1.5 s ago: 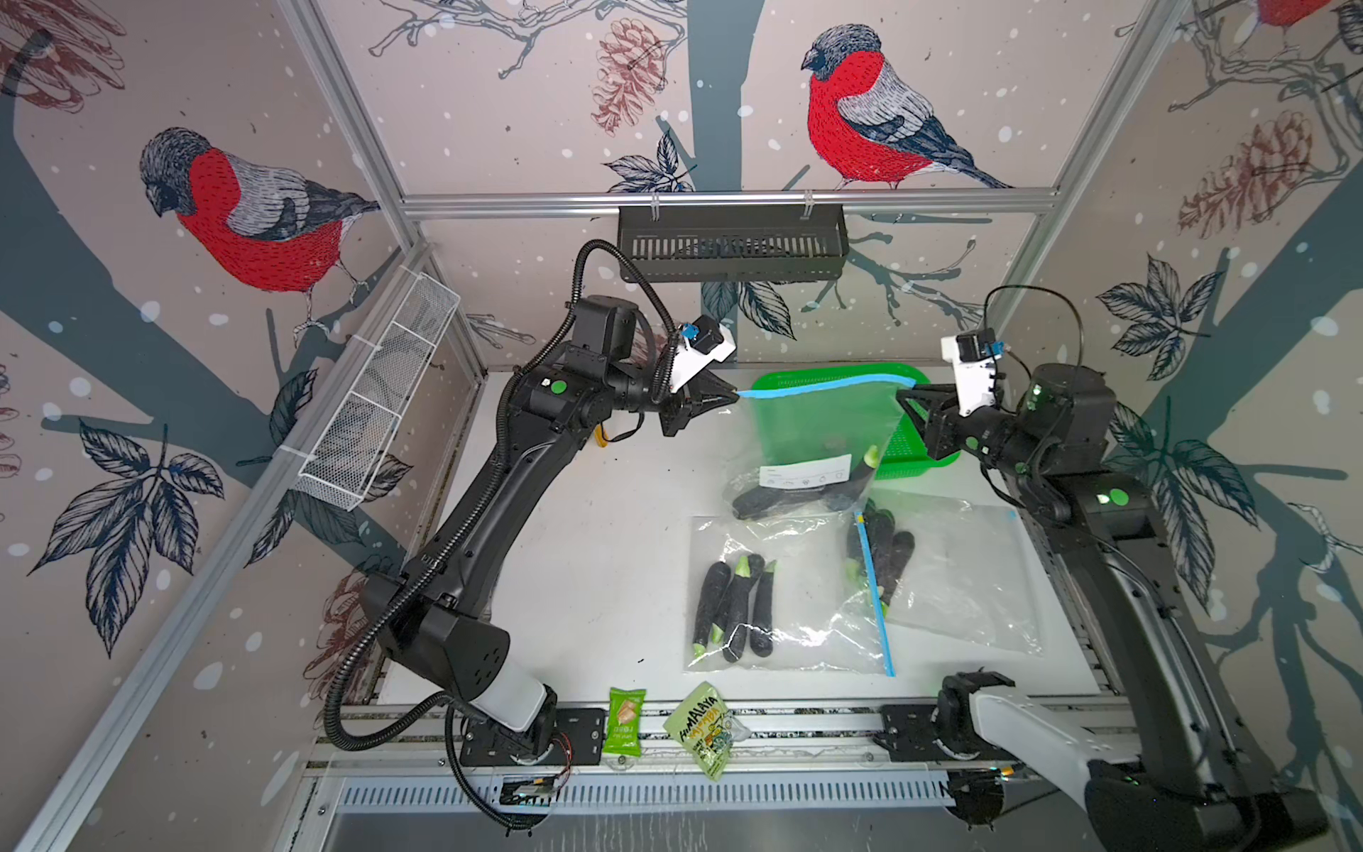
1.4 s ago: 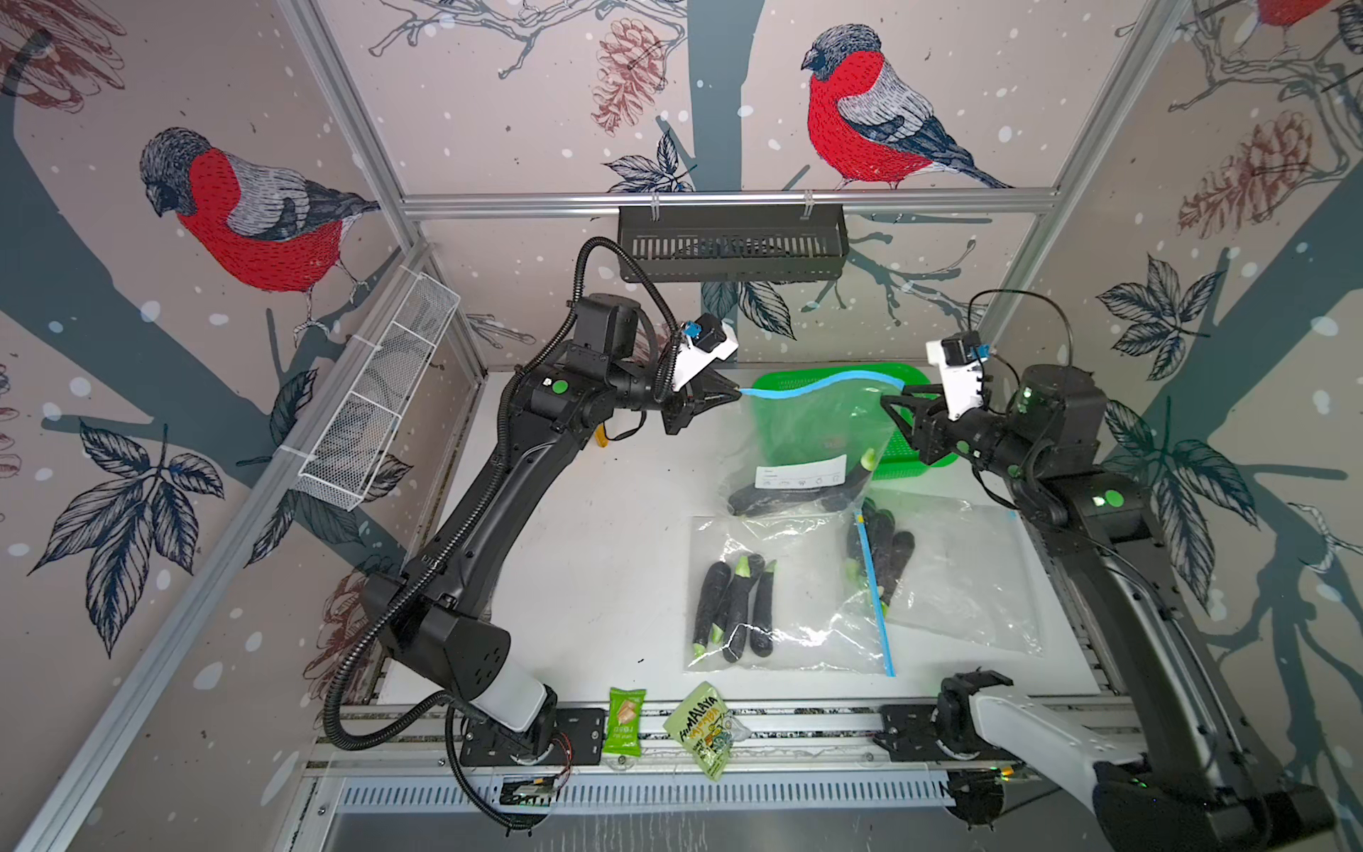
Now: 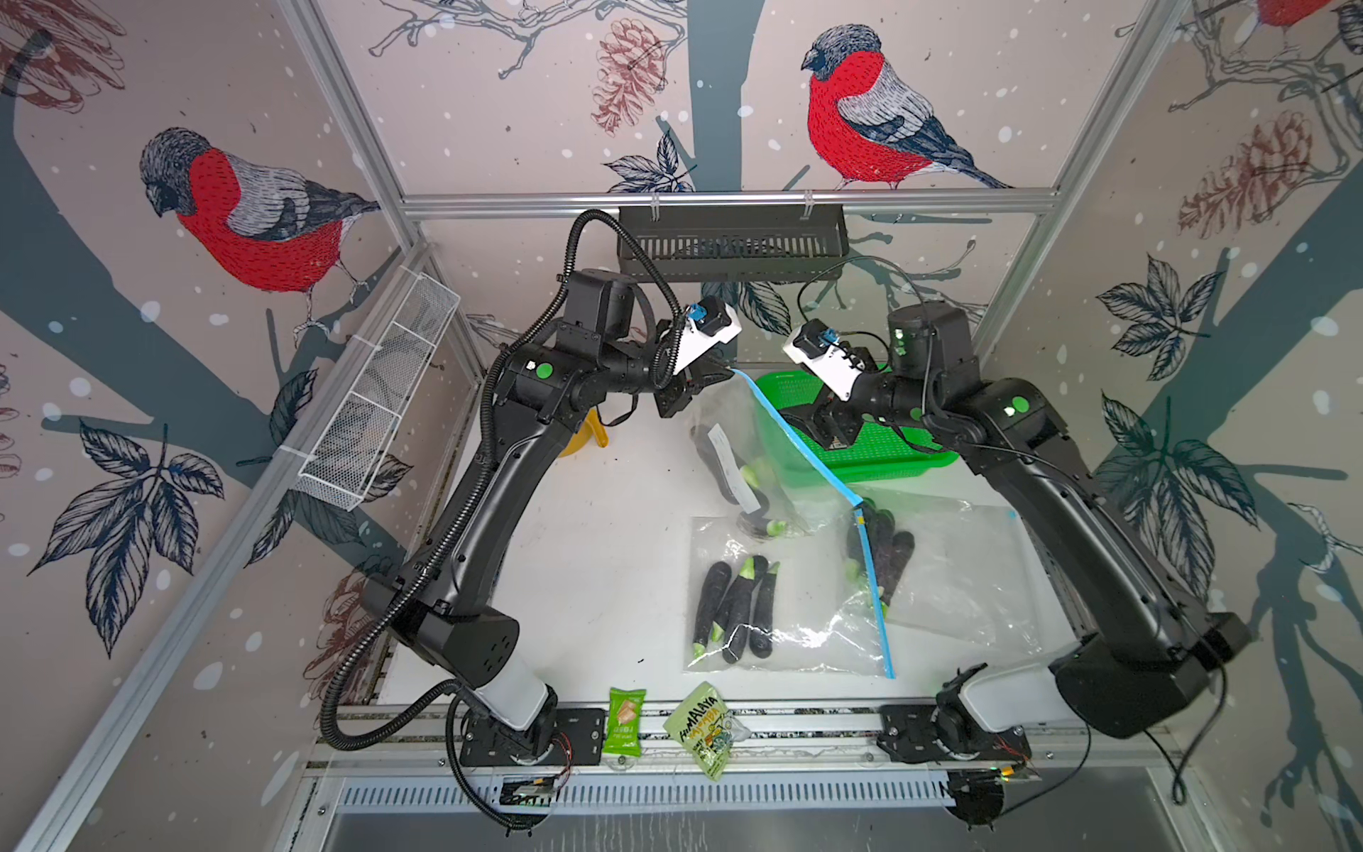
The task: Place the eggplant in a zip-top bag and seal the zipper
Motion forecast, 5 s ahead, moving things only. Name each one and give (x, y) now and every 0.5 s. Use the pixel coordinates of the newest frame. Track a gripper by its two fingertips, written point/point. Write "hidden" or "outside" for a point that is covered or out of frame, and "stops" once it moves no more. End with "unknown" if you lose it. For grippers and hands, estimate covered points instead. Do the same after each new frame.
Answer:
clear zip-top bag with eggplants: (765, 460) (762, 455) (762, 449) (758, 445) (696, 467) (672, 481) (667, 490) stops
robot's left gripper: (731, 369)/(733, 374) (733, 369)/(734, 374) (734, 366)/(736, 371) (696, 338)/(726, 383) (524, 300)/(602, 313) (443, 321)/(526, 306) (468, 318)/(546, 306) (480, 317)/(556, 307) (486, 313)/(559, 303) (503, 322)/(572, 314) (532, 381)/(594, 376)
robot's right gripper: (779, 411)/(804, 368) (794, 392)/(826, 351) (761, 415)/(779, 388) (758, 400)/(759, 398) (685, 421)/(686, 420) (641, 453)/(641, 451) (673, 445)/(674, 444) (677, 424)/(679, 422) (680, 413)/(690, 405) (700, 375)/(717, 363) (818, 369)/(845, 360)

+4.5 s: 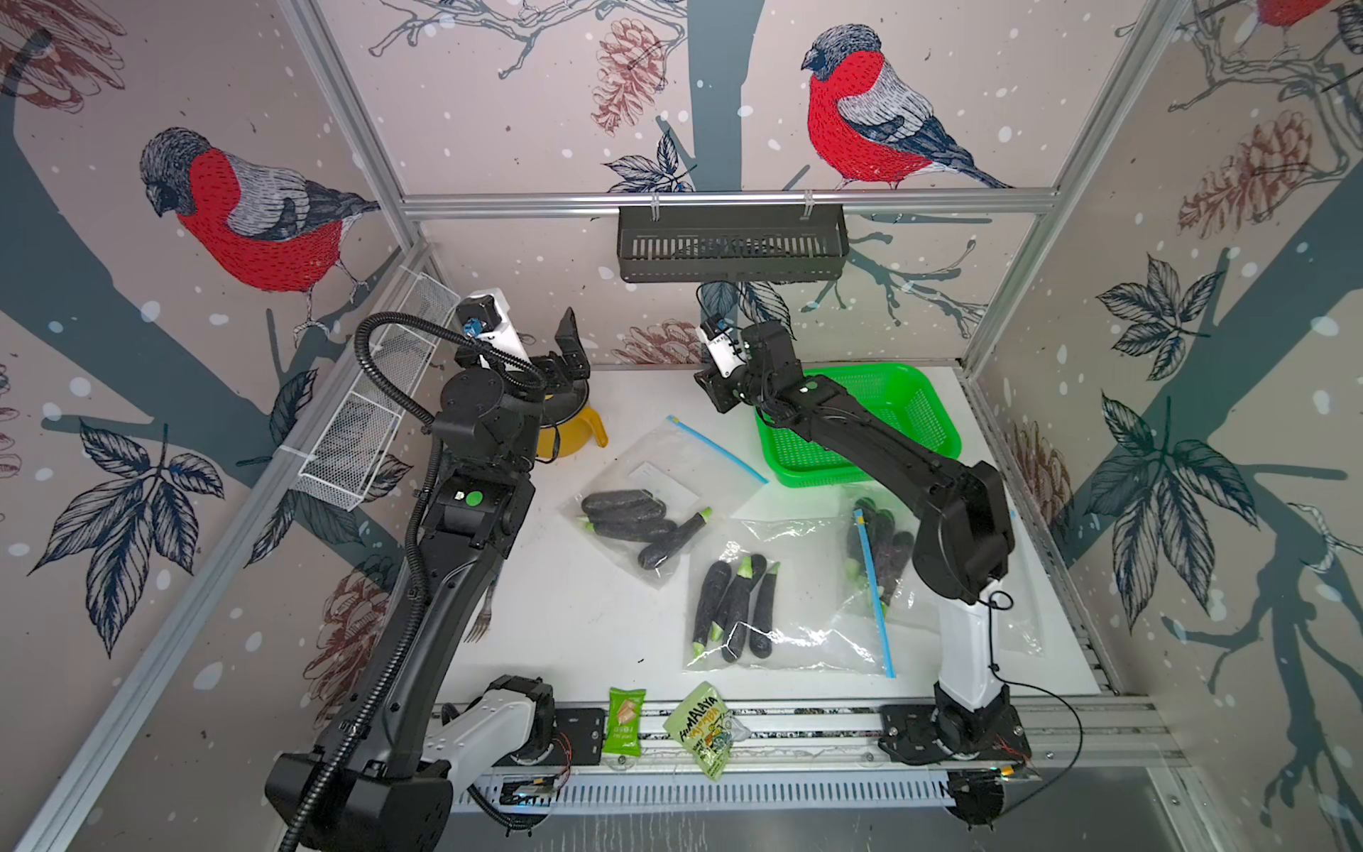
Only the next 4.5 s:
robot's left gripper: (500, 320)/(569, 311) (531, 377)/(592, 372) (548, 436)/(604, 434) (545, 457)/(601, 453) (523, 484)/(577, 475) (524, 491)/(576, 484) (527, 484)/(578, 478) stops
robot's right gripper: (696, 377)/(712, 367) (809, 367)/(835, 357) (914, 417)/(950, 419) (914, 452)/(962, 460) (908, 472)/(963, 483) (911, 473)/(967, 485) (901, 476)/(955, 485) stops

